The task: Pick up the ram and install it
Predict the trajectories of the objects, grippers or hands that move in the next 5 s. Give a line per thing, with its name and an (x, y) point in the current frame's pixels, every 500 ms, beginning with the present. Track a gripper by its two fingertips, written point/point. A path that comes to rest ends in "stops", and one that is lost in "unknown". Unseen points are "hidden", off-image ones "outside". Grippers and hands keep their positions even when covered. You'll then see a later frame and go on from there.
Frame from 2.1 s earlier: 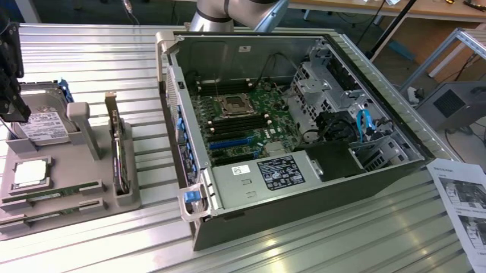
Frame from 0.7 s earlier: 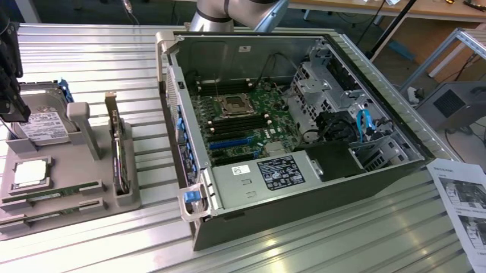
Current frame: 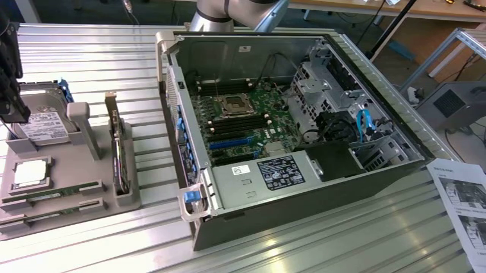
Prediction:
gripper: (26, 128)/(26, 128) (26, 130)/(26, 130) (26, 131)/(26, 132) (25, 133)/(25, 133) (25, 134)/(25, 134) (25, 137)/(25, 137) (24, 140)/(24, 140) (24, 141)/(24, 141) (25, 137)/(23, 145) (28, 138)/(23, 152) (32, 147)/(29, 161)

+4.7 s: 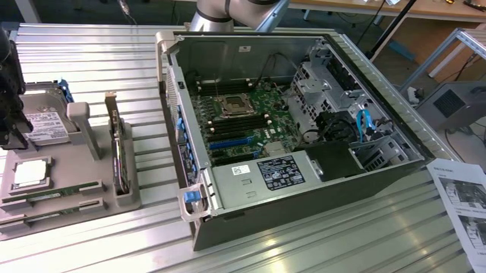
gripper: (30, 142)/(26, 156) (34, 150)/(31, 164) (37, 154)/(34, 168) (38, 156)/(35, 170) (40, 158)/(36, 172) (41, 162)/(38, 175) (42, 166)/(38, 179) (42, 170)/(38, 184) (42, 175)/(38, 189) (42, 180)/(38, 195) (42, 181)/(38, 195)

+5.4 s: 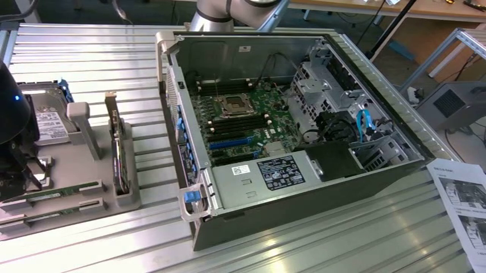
gripper: (43, 182)/(39, 197) (45, 185)/(42, 199) (47, 187)/(44, 202) (49, 190)/(46, 204) (51, 192)/(48, 206) (53, 194)/(51, 208) (56, 197)/(53, 211) (58, 200)/(55, 213) (60, 202)/(57, 215) (61, 204)/(59, 217) (63, 206)/(61, 219)

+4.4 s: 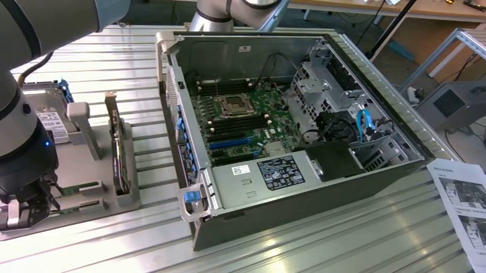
gripper: (61, 204)/(59, 217) (63, 205)/(61, 219) (64, 207)/(62, 220) (65, 208)/(63, 221) (66, 209)/(63, 221) (67, 208)/(65, 221) (70, 208)/(68, 220) (71, 208)/(70, 221) stops

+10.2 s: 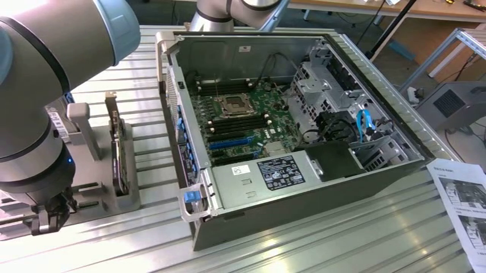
green RAM stick: (50, 214) (50, 214) (50, 213) (49, 213) (48, 212) (47, 211) (45, 210) (44, 209) (43, 209) (40, 207) (38, 205)
gripper: (76, 217)/(76, 218) (76, 217)/(76, 218) (76, 216)/(76, 218) (75, 215)/(75, 217) (74, 214)/(74, 216) (73, 213)/(73, 215) (72, 212)/(72, 214) (72, 212)/(71, 213) (71, 210)/(70, 212) stops

